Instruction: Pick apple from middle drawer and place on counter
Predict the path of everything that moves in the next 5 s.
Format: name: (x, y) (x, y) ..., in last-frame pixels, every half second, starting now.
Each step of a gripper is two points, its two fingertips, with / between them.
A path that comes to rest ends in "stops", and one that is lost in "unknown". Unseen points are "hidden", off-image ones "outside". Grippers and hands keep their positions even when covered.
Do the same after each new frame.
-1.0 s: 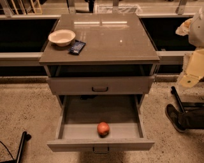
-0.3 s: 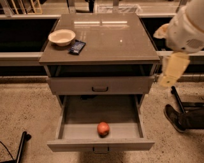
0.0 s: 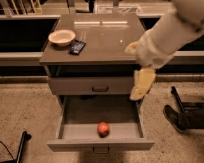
robot gripper: (133, 99)/(125, 51) (122, 118)/(114, 76) (118, 128)/(112, 89) (119, 133)/(115, 96) (120, 138)/(118, 103) (115, 134)/(115, 109) (110, 130)/(111, 115) (106, 133)/(106, 116) (101, 135)/(101, 117) (99, 136)/(99, 121) (98, 136)/(98, 123)

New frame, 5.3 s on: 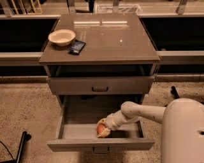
red apple: (103, 130) (108, 119) (114, 96) (121, 77) (124, 59) (123, 56) (122, 53) (122, 51) (123, 50) (121, 49) (121, 49)
robot gripper: (98, 137)/(97, 125) (102, 126)/(101, 114) (108, 103)/(107, 91) (115, 84)/(113, 72) (118, 67)/(115, 53) (116, 62)/(115, 49) (113, 56)/(116, 46) (112, 52)/(116, 43) (113, 51)/(118, 42) (113, 56)/(124, 38) (116, 59)/(128, 36)

